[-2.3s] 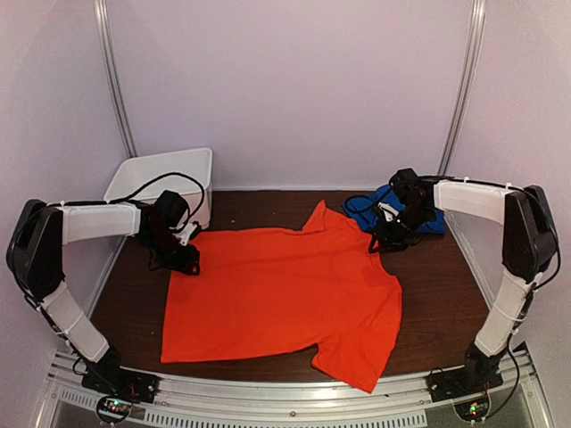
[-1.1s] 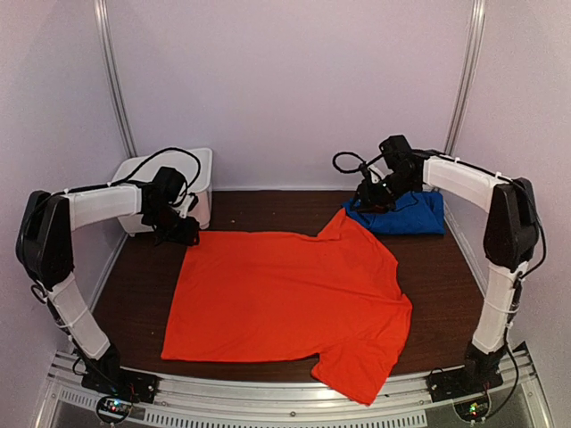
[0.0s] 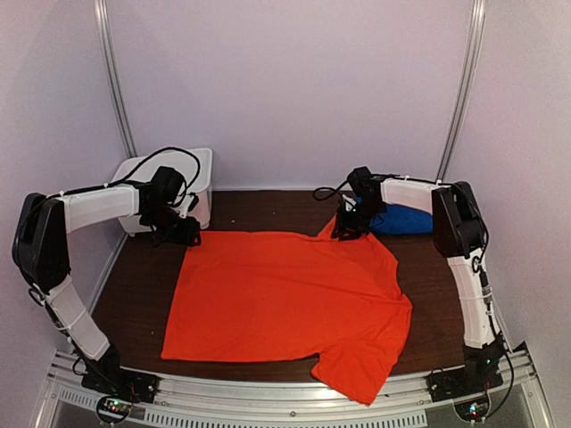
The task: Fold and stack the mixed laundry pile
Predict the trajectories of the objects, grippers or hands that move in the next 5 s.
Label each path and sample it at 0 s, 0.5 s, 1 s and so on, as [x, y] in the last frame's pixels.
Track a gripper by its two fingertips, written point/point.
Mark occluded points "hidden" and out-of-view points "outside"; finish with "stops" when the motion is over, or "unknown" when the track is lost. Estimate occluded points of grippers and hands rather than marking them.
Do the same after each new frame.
red-orange T-shirt: [289, 300] [289, 299] [287, 295] [286, 294] [286, 294] [283, 285] stops
robot's left gripper: [184, 241]/[200, 243] [183, 241]/[199, 244] [182, 248]/[198, 250] [185, 266]/[201, 269] [183, 274]/[198, 277] [179, 261]/[190, 263] [179, 248]/[196, 249] [156, 298]/[172, 293] [153, 334]/[169, 326] [154, 340]/[170, 331] [156, 342]/[170, 334]
robot's right gripper: [333, 237]/[339, 239] [326, 208]/[327, 209] [313, 213]/[314, 213] [325, 183]/[337, 190] [346, 245]/[357, 246] [349, 236]/[361, 236] [344, 206]/[358, 207] [379, 270]/[393, 275] [387, 332]/[399, 339] [379, 333]/[387, 340] [382, 333]/[382, 334]

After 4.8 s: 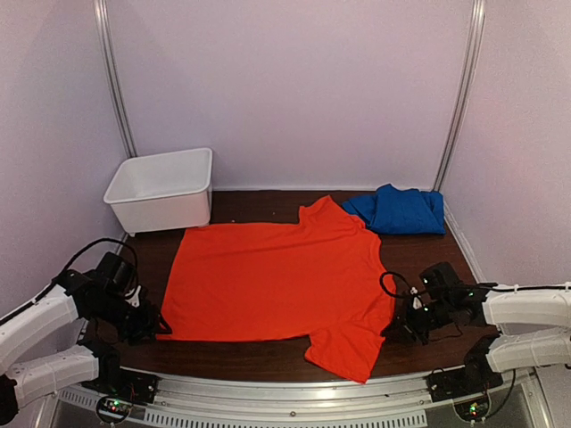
red-orange T-shirt: [282, 283] [282, 283] [282, 283] [282, 283] [282, 281] [284, 278] [284, 269] [285, 262] [285, 271] [285, 276] [286, 271]
robot's left gripper: [156, 339]/[171, 331] [155, 344]/[166, 337] [154, 344]/[163, 339] [158, 340]/[161, 338] [159, 334]/[159, 334] [161, 313]/[161, 313] [166, 292]/[166, 292] [171, 277]/[171, 277] [158, 304]/[158, 304] [153, 319]/[153, 319] [160, 298]/[160, 298]
robot's right gripper: [381, 335]/[382, 335] [383, 334]/[383, 334] [383, 335]/[383, 335] [383, 335]/[383, 336] [382, 320]/[382, 321] [385, 303]/[386, 303] [385, 277]/[386, 278] [383, 260]/[383, 261] [400, 310]/[401, 310] [400, 313]/[400, 313] [397, 285]/[397, 285]

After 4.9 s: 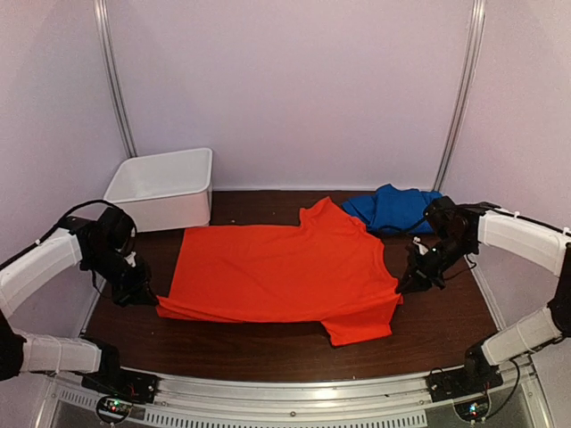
robot's left gripper: [157, 302]/[157, 302] [168, 289]/[169, 289] [175, 282]/[175, 282] [173, 283]/[173, 283] [161, 281]/[175, 272] [157, 317]/[171, 307] [167, 316]/[178, 308] [169, 314]/[169, 314] [156, 318]/[170, 309] [233, 279]/[243, 275] [310, 308]/[317, 309]
robot's right gripper: [397, 292]/[397, 292] [388, 273]/[388, 273] [381, 267]/[382, 268] [384, 262]/[384, 262] [383, 246]/[395, 256] [394, 286]/[408, 297] [389, 290]/[400, 299] [399, 298]/[399, 298] [400, 299]/[412, 306] [388, 301]/[400, 309] [385, 315]/[395, 321]

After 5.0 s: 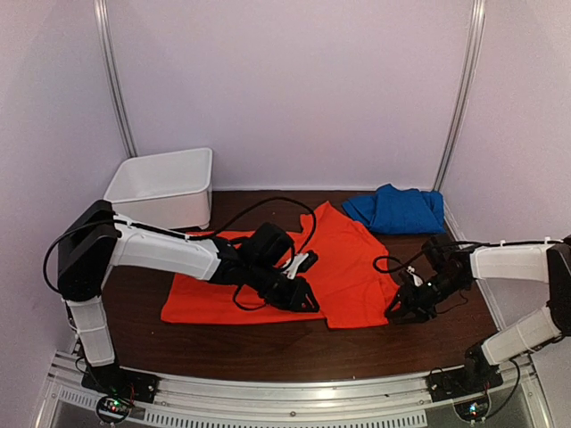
robot's left gripper: [311, 309]/[318, 310] [323, 332]/[332, 333] [329, 329]/[338, 329] [331, 326]/[332, 326] [320, 279]/[320, 279] [317, 271]/[317, 271] [311, 267]/[311, 267] [302, 269]/[306, 268] [255, 270]/[269, 269] [242, 293]/[256, 292] [241, 293]/[255, 291]
robot's right gripper: [385, 315]/[395, 322] [377, 315]/[386, 320] [373, 316]/[382, 321] [383, 318]/[383, 318] [374, 279]/[374, 279] [367, 265]/[367, 265] [360, 253]/[360, 253] [356, 249]/[364, 255] [362, 249]/[373, 255] [347, 272]/[354, 276] [336, 262]/[343, 267]

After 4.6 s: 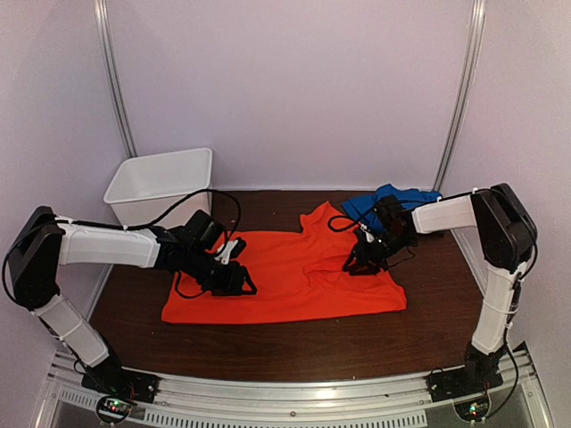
red-orange T-shirt: [285, 269] [285, 269] [285, 269] [285, 269] [289, 278] [295, 288] [294, 288] [290, 290] [288, 292] stops
robot's left gripper: [242, 293]/[255, 292] [241, 293]/[255, 291] [233, 292]/[247, 291] [201, 311]/[215, 309] [192, 337]/[204, 334] [197, 291]/[214, 286] [205, 292]/[218, 288] [193, 306]/[207, 302] [198, 278]/[213, 274] [186, 287]/[201, 282] [180, 260]/[196, 254]
robot's right gripper: [343, 270]/[350, 274] [333, 256]/[340, 261] [335, 239]/[343, 244] [363, 290]/[371, 294] [372, 314]/[381, 317] [379, 271]/[390, 277] [369, 255]/[376, 259] [381, 252]/[389, 257] [362, 237]/[367, 240] [374, 247]/[378, 250] [375, 230]/[383, 235]

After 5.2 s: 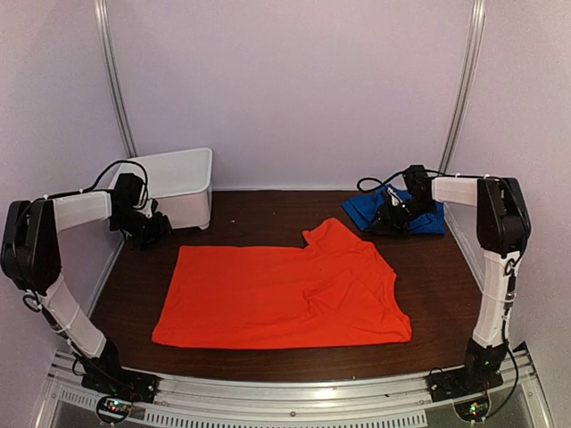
robot's left gripper: [162, 246]/[178, 238] [161, 245]/[175, 239] [162, 246]/[176, 241] [161, 238]/[174, 236] [173, 241]/[182, 246] [180, 242]/[186, 248] [184, 245]/[187, 249] [187, 246]/[187, 247] [186, 230]/[186, 230] [178, 238]/[178, 238] [166, 261]/[166, 261]
robot's right gripper: [368, 228]/[378, 233] [363, 240]/[374, 243] [351, 240]/[362, 241] [358, 240]/[358, 240] [355, 233]/[355, 233] [356, 233]/[357, 233] [357, 234]/[357, 234] [358, 232]/[358, 232] [361, 216]/[361, 216] [369, 232]/[369, 232] [375, 259]/[375, 259]

